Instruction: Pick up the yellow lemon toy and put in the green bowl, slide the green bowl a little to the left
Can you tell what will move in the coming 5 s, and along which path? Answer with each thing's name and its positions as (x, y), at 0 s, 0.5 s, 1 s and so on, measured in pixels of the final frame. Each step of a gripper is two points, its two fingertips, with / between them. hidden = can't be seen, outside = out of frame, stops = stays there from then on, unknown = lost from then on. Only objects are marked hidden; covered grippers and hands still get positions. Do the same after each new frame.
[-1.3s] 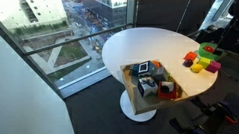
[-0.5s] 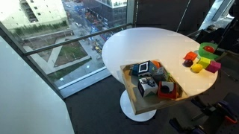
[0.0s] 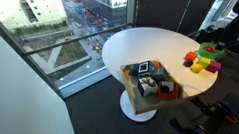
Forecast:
gripper: (230, 39)/(219, 50) (228, 42)/(216, 50) (223, 50)/(210, 56) (220, 53)/(208, 59) (220, 53)/(208, 59) (219, 57)/(207, 63) (213, 60)/(200, 65) (208, 64)/(197, 68) (208, 65)/(196, 69) (206, 65)/(195, 70) (203, 66)/(193, 70)

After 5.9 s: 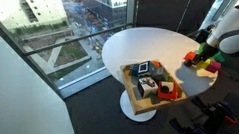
yellow lemon toy: (199, 63) (205, 58) (210, 54) (216, 50) (219, 48) (219, 48) (216, 49) (211, 52) stops
gripper: (202, 62)/(194, 65) (206, 57)/(198, 59) (215, 53)/(205, 55) (221, 50)/(211, 51) (225, 48)/(214, 49) (224, 47)/(213, 49) (222, 47)/(211, 49) (222, 47)/(207, 50) (221, 47)/(206, 50) (216, 49)/(201, 51) (213, 50)/(200, 53)

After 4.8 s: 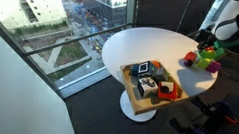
yellow lemon toy: (211, 53) (211, 54) (211, 54) (211, 54) (211, 54) (210, 54) (208, 55) (206, 56) (204, 57) (202, 57) (201, 57)
green bowl: (211, 52) (211, 52) (211, 53) (211, 53) (211, 53) (211, 53) (210, 53) (208, 54) (206, 54) (204, 54) (203, 55)
red toy fruit: (209, 50) (209, 51) (209, 51) (209, 51) (210, 51) (211, 52) (211, 53) (208, 54) (206, 54) (204, 54) (202, 54)
gripper: (214, 50)/(200, 52) (212, 51)/(198, 53) (211, 52)/(198, 54) (211, 53)/(198, 55) (210, 54)/(197, 55) (207, 54)/(194, 55) (203, 54)/(191, 56) (200, 55)/(188, 57) (198, 56)/(186, 57) (197, 55)/(185, 57) (196, 56)/(184, 57)

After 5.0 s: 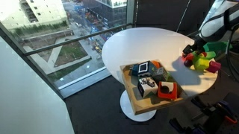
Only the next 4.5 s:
yellow lemon toy: (201, 57) (199, 58) (196, 58) (193, 59) stops
green bowl: (203, 55) (201, 55) (198, 55) (195, 56) stops
red toy fruit: (202, 54) (200, 54) (196, 54) (193, 54) (191, 55) stops
orange cube: (187, 58) (186, 58) (183, 59) (181, 60) stops
gripper: (196, 56)/(184, 57) (194, 57)/(183, 58) (193, 58)/(181, 59) (191, 59)/(180, 61) (190, 60)/(180, 62) (194, 56)/(183, 59) (198, 51)/(187, 54) (205, 50)/(193, 53) (213, 48)/(202, 52) (219, 42)/(208, 47)

